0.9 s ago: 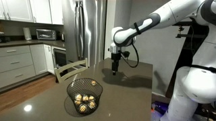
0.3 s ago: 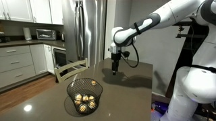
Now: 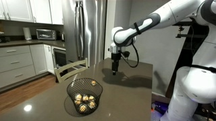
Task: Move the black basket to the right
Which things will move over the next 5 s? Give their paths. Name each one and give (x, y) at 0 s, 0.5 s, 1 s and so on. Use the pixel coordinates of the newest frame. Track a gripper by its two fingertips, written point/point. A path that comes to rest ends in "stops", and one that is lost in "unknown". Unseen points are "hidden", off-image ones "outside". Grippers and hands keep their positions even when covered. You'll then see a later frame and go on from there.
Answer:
black wire basket: (85, 96) (85, 96) (85, 96) (85, 96) (85, 96) (85, 96) (85, 96) (92, 96) (97, 95) (98, 87) (99, 78)
gripper: (117, 71)/(114, 75) (116, 72)/(114, 75) (110, 68)/(109, 72) (100, 65)/(99, 69) (89, 71)/(88, 78) (88, 78)/(88, 84) (88, 82)/(88, 85) (91, 84)/(91, 85) (94, 83)/(94, 83) (95, 77)/(95, 77) (98, 69)/(98, 69)

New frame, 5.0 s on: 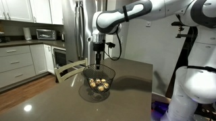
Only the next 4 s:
black wire basket: (99, 78) (101, 74) (103, 70) (105, 68) (108, 69) (109, 71) (109, 73) stops
gripper: (98, 69)/(98, 69) (102, 64)/(102, 64) (106, 62)/(106, 62) (110, 63)/(110, 63) (114, 64)/(113, 64) (115, 66)/(114, 66) (116, 67)/(115, 67) (116, 64)/(112, 64) (115, 58)/(110, 60)

